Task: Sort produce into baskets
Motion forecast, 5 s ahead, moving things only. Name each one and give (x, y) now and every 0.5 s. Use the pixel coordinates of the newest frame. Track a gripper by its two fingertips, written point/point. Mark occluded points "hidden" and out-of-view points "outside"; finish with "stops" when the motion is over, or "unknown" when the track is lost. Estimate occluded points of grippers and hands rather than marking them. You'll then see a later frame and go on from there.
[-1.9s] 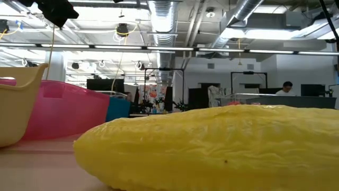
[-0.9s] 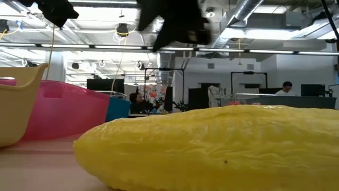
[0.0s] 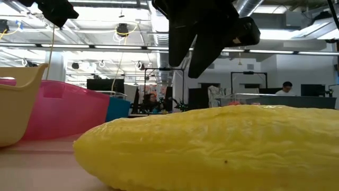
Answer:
large yellow corn cob: (236, 151) (236, 151) (236, 151) (236, 151) (236, 151) (236, 151) (236, 151) (236, 151) (236, 151) (236, 151) (221, 149)
robot's right gripper: (175, 65)/(193, 77) (177, 90)/(197, 99) (189, 142)/(209, 143) (198, 143)/(203, 143) (78, 9)/(83, 16) outside outside outside outside/(311, 18) outside/(294, 45) outside/(301, 133)

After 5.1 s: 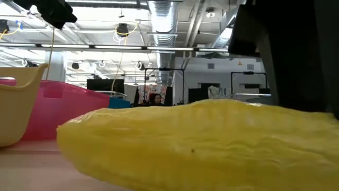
large yellow corn cob: (217, 149) (204, 147) (169, 140) (148, 118) (127, 96) (99, 52) (78, 30) (75, 30) (65, 28) (53, 27) hidden
robot's left gripper: (75, 19)/(64, 10) (75, 19)/(64, 10) (75, 19)/(64, 10) (75, 17)/(64, 8) (79, 1)/outside (82, 21)/(61, 9) (77, 36)/(48, 23) (74, 42)/(50, 32) (70, 40)/(48, 31) (4, 39)/outside outside
robot's right gripper: outside/(298, 143) (300, 140)/(270, 148) (239, 144)/(235, 153) (204, 138)/(211, 144) (145, 107)/(157, 117) (123, 44)/(133, 60) (94, 21)/(106, 40) (89, 21)/(102, 40) (79, 11)/(102, 43) (124, 38)/(140, 64) (153, 70)/(165, 82)

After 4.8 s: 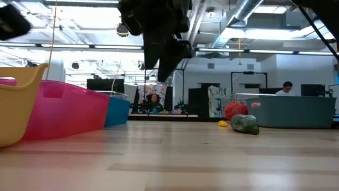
small yellow toy corn: (222, 124) (222, 124) (222, 124) (222, 124) (222, 124) (222, 124) (222, 124) (218, 124) (181, 95) (144, 65) (138, 59)
robot's left gripper: outside outside outside outside (73, 39)/(46, 18) (139, 45)/(131, 39) (141, 49)/(136, 44) (141, 49)/(136, 44) (141, 52)/(137, 49) (142, 51)/(137, 49) (135, 56)/(129, 53)
robot's right gripper: (152, 68)/(164, 81) (163, 75)/(173, 84) (185, 78)/(192, 81) (197, 68)/(201, 69) (218, 81)/(224, 81) (217, 104)/(228, 103) (218, 127)/(228, 124) (220, 128)/(222, 127) (184, 102)/(186, 103) (141, 64)/(143, 65) (139, 61)/(140, 62)

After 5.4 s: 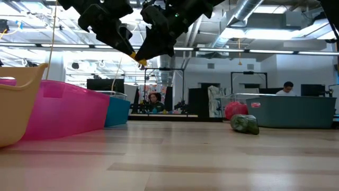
small yellow toy corn: (138, 58) (138, 58) (122, 50) (105, 41) hidden hidden hidden hidden hidden hidden hidden
robot's left gripper: (134, 55)/(131, 54) (134, 56)/(133, 55) (134, 56)/(133, 56) (119, 53)/(119, 52) (33, 9)/(31, 7) outside outside outside (55, 51)/(36, 36) (82, 55)/(67, 47) (84, 54)/(67, 47)
robot's right gripper: (137, 60)/(139, 61) (137, 59)/(139, 61) (136, 58)/(138, 60) (141, 54)/(146, 60) (149, 57)/(153, 63) (156, 63)/(160, 68) (159, 65)/(163, 70) (187, 73)/(193, 77) (215, 77)/(225, 78) (233, 85)/(248, 82) (235, 104)/(253, 103)

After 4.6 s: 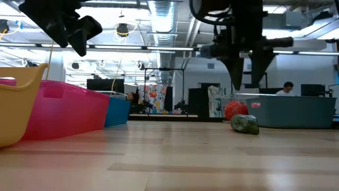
dark green cucumber: (245, 124) (245, 124) (241, 124) (237, 124) (181, 70) hidden hidden hidden hidden hidden hidden
robot's left gripper: (82, 55)/(67, 48) (84, 53)/(68, 47) (85, 53)/(68, 47) (100, 40)/(84, 33) (111, 7)/(99, 0) outside outside outside (72, 5)/outside (74, 3)/outside (82, 17)/(73, 9)
robot's right gripper: (238, 90)/(255, 87) (235, 108)/(253, 107) (230, 123)/(249, 124) (227, 126)/(241, 127) (184, 85)/(195, 89) outside/(126, 5) outside outside outside outside outside

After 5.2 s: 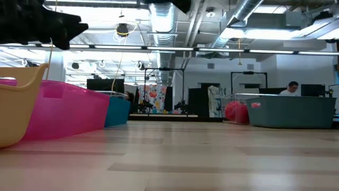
robot's left gripper: (87, 27)/(81, 21) (95, 41)/(92, 39) (96, 50)/(93, 48) (95, 55)/(91, 53) stops
robot's right gripper: outside/(145, 7) (220, 60)/(228, 72) (275, 79)/(286, 87) (330, 110)/(330, 109) outside outside outside outside outside outside outside

